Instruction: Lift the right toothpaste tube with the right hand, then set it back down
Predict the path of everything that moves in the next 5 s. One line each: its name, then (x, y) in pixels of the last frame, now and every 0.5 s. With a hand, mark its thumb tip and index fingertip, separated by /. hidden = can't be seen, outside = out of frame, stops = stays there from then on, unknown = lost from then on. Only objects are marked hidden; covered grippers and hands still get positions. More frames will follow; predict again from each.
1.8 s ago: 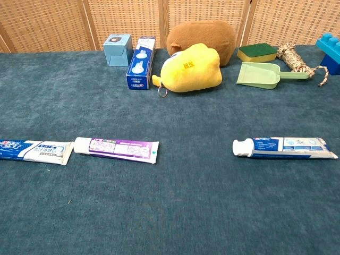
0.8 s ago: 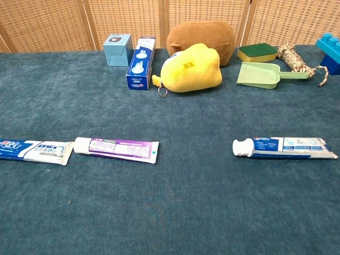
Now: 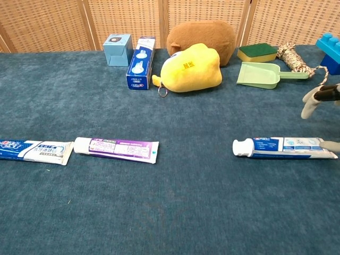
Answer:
blue and white toothpaste tube: (283, 148) (283, 148) (283, 148) (283, 148) (275, 152) (265, 153) (262, 142) (266, 126) (267, 118) (249, 123) (232, 120)
left robot hand: outside outside outside outside outside outside outside outside outside (60, 85)/(97, 52) (107, 97)/(145, 63)
right robot hand: (320, 144)/(304, 117) (304, 153)/(290, 127) (303, 158)/(290, 134) (307, 159)/(295, 136) (302, 158)/(289, 139) (291, 157)/(282, 141) (287, 149)/(283, 134) (293, 136)/(290, 120) (297, 130)/(293, 112) (283, 135)/(276, 116) (269, 132)/(261, 114)

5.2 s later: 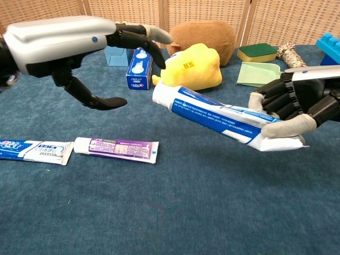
blue and white toothpaste tube: (226, 119) (216, 120) (211, 113) (211, 114) (216, 115) (220, 116) (221, 117) (225, 116) (228, 119) (222, 111) (225, 94)
left robot hand: (125, 101)/(164, 67) (141, 107)/(182, 71) (144, 104)/(181, 72) (148, 100)/(181, 74) (150, 100)/(175, 79) (149, 99)/(167, 81) (149, 98)/(165, 81) (150, 96)/(165, 80) (147, 94)/(151, 81) (142, 97)/(146, 86) (131, 98)/(128, 90)
right robot hand: (263, 131)/(255, 113) (254, 133)/(245, 115) (249, 126)/(240, 110) (249, 128)/(239, 112) (253, 131)/(242, 115) (256, 131)/(245, 116) (256, 131)/(245, 116) (261, 128)/(249, 114) (265, 129)/(254, 114) (259, 110)/(253, 101) (257, 93)/(258, 86)

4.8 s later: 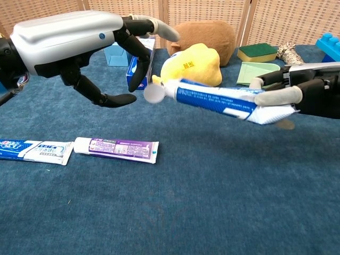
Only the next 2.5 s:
blue and white toothpaste tube: (223, 101) (229, 84) (243, 92) (263, 115) (278, 133) (278, 134)
left robot hand: (135, 98)/(132, 90) (125, 97)/(123, 90) (57, 55)/(68, 41) outside outside outside
right robot hand: (256, 100)/(254, 92) (260, 82)/(262, 78) (273, 90)/(274, 83) (303, 91)/(293, 81) (327, 92)/(308, 79) outside

